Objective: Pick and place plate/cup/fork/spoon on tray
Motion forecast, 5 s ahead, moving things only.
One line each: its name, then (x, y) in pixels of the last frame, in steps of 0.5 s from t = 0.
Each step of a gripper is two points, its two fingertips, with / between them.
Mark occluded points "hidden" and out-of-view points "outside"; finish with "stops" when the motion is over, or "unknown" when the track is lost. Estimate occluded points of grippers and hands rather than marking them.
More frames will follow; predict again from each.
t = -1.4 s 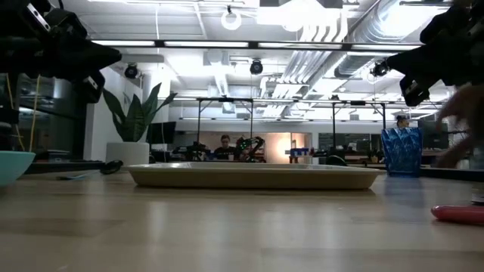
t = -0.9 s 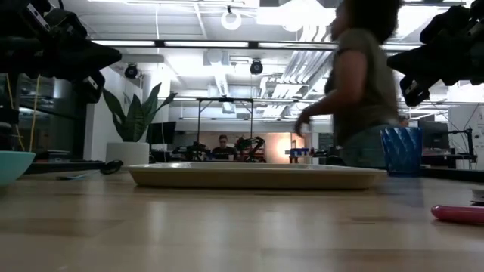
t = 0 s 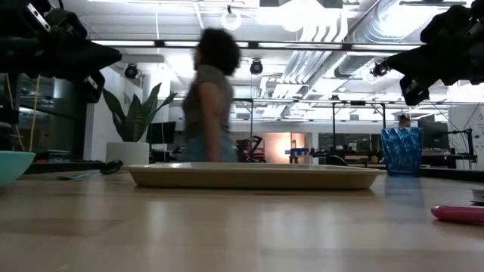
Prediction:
beige tray: (255, 175) (255, 175) (255, 175) (255, 175) (255, 175) (255, 175) (255, 175) (256, 175) (256, 175) (265, 175) (272, 173)
robot's left gripper: (119, 54)/(119, 54) (119, 54)/(119, 54) (119, 53)/(119, 53) (146, 57)/(146, 57) (186, 118)/(186, 118) (204, 107)/(204, 107) (200, 121)/(200, 121) (208, 158)/(208, 158) (206, 176)/(206, 176) (224, 164)/(224, 164) (232, 160)/(232, 160)
robot's right gripper: (386, 62)/(386, 62) (384, 19)/(384, 20) (345, 73)/(345, 73) (329, 102)/(329, 102) (334, 100)/(334, 100) (324, 97)/(324, 97) (288, 142)/(288, 142) (280, 176)/(280, 176) (321, 196)/(321, 196) (370, 193)/(370, 193) (400, 156)/(400, 156)

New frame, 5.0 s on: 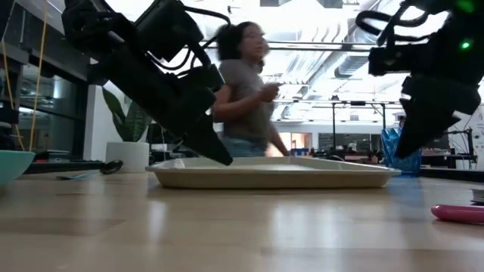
beige tray: (272, 173) (273, 176) (273, 176) (273, 176) (282, 178) (299, 181) (311, 186) (315, 188) (315, 188) (312, 187) (304, 183)
robot's left gripper: (232, 160)/(232, 160) (226, 117)/(226, 117) (213, 141)/(213, 141) (210, 159)/(210, 159) (195, 173)/(195, 173) (190, 178)/(190, 178) (195, 182)/(195, 182) (225, 141)/(225, 141) (214, 162)/(214, 162) (210, 178)/(210, 178) (205, 181)/(205, 181)
robot's right gripper: (400, 156)/(400, 156) (373, 148)/(373, 148) (301, 132)/(301, 132) (276, 161)/(276, 161) (310, 195)/(310, 195) (367, 187)/(367, 187) (364, 176)/(364, 176) (336, 162)/(336, 162) (381, 169)/(381, 169) (404, 190)/(404, 190) (388, 185)/(388, 185)

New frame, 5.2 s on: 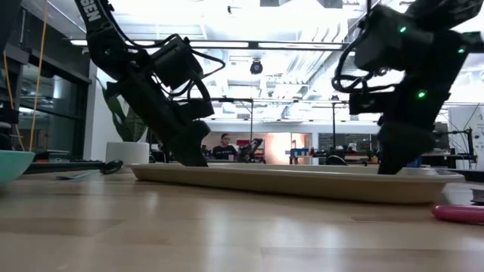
beige tray: (301, 181) (322, 184) (322, 184) (327, 184) (322, 181) (300, 178) stops
robot's left gripper: (205, 182)/(205, 182) (208, 185)/(208, 185) (210, 184)/(210, 184) (213, 181)/(213, 181) (212, 182)/(212, 182) (212, 183)/(212, 183) (212, 182)/(212, 182) (212, 177)/(212, 177) (218, 65)/(218, 65) (187, 33)/(187, 33) (186, 31)/(186, 31)
robot's right gripper: (377, 181)/(377, 181) (348, 171)/(348, 171) (345, 163)/(345, 163) (446, 191)/(446, 191) (426, 193)/(426, 193) (381, 180)/(381, 180) (384, 183)/(384, 183) (388, 181)/(388, 181) (364, 119)/(364, 119) (350, 61)/(350, 61) (358, 62)/(372, 61)

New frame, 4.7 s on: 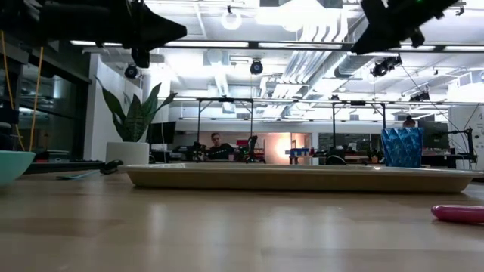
blue faceted cup: (402, 152) (402, 152) (402, 152) (403, 152) (406, 149) (401, 136) (365, 102) (356, 116) (352, 131) (349, 144) (349, 147)
robot's right gripper: (352, 51)/(356, 53) (373, 89)/(389, 84) (392, 129)/(406, 122) (391, 144)/(406, 137) (396, 150)/(404, 145) (392, 141)/(393, 141) (344, 90)/(344, 90) (352, 122)/(352, 122) (344, 138)/(344, 138) (343, 138)/(343, 138) (337, 138)/(339, 138)

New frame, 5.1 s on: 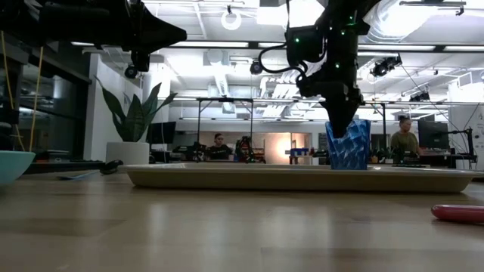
robot's left gripper: (186, 34)/(186, 34) (186, 35)/(186, 35) (186, 36)/(186, 36) (186, 36)/(186, 36) (186, 36)/(186, 36) (176, 44)/(168, 34) (82, 76)/(31, 69) (56, 133)/outside (35, 170)/outside (53, 170)/outside (29, 170)/(25, 171)
robot's right gripper: (337, 138)/(340, 137) (336, 105)/(343, 105) (357, 50)/(363, 58) (338, 5)/(336, 24) (338, 8)/(336, 27) (337, 9)/(335, 28) (338, 13)/(337, 32) (339, 19)/(338, 36) stops

